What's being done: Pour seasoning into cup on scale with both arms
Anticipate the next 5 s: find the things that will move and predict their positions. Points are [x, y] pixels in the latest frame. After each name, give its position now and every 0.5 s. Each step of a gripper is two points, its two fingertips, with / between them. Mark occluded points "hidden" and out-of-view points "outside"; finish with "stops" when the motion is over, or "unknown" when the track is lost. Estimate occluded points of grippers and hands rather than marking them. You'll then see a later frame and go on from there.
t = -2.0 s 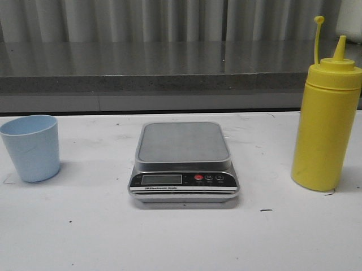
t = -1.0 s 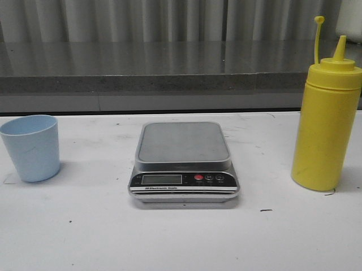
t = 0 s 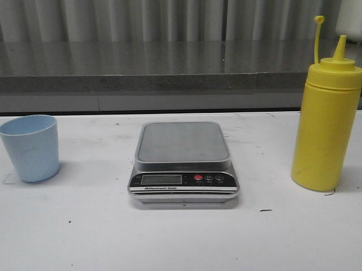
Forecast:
light blue cup: [32, 148] [32, 148] [32, 148] [32, 148] [32, 148] [37, 137] [46, 113] [128, 79] [172, 110] [179, 115] [179, 115]
left gripper: outside outside outside outside [27, 126]/[78, 135] [45, 132]/[79, 139] [58, 105]/[72, 110] [142, 71]/[150, 75] [184, 105]/[193, 109] [185, 112]/[210, 119] [182, 108]/[219, 118]

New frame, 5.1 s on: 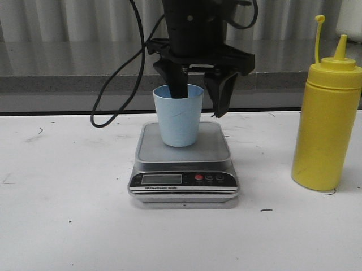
left gripper: [182, 107]/[219, 116] [178, 39]/[206, 41] [136, 21]/[147, 20] outside outside outside outside outside outside outside outside
right gripper: outside outside outside outside outside outside [343, 129]/[354, 107] [332, 143]/[343, 118] [309, 154]/[322, 127] [292, 151]/[309, 125] [290, 143]/[308, 123]

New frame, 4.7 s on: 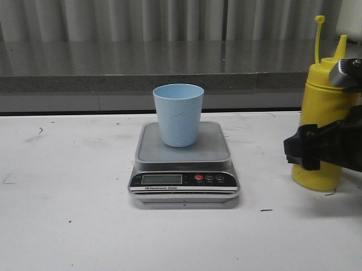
yellow squeeze bottle: [326, 121] [331, 119] [319, 91] [305, 69] [284, 64] [263, 60] [262, 48] [277, 27] [324, 5] [337, 19] [334, 25]
right gripper: [286, 149]/[305, 124] [293, 138]/[310, 122] [293, 120]/[307, 105] [293, 104]/[304, 90] [291, 102]/[296, 84] [289, 99]/[288, 78] [266, 84]/[275, 70] [245, 53]/[269, 52] [281, 12]/[304, 29] [293, 25]/[313, 47] [294, 28]/[304, 53]

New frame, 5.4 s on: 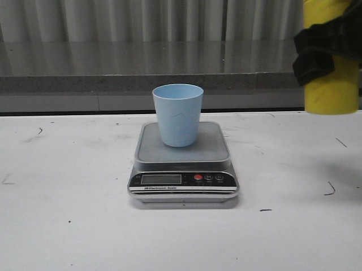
yellow squeeze bottle: [332, 43] [330, 72] [328, 101] [329, 116] [334, 121] stops
right gripper: [297, 44]/[299, 69] [294, 82]/[302, 90] [292, 121]/[306, 111] [290, 136]/[310, 119] [288, 137]/[314, 117] [307, 155]/[324, 129] [325, 171]/[339, 141] outside outside outside outside

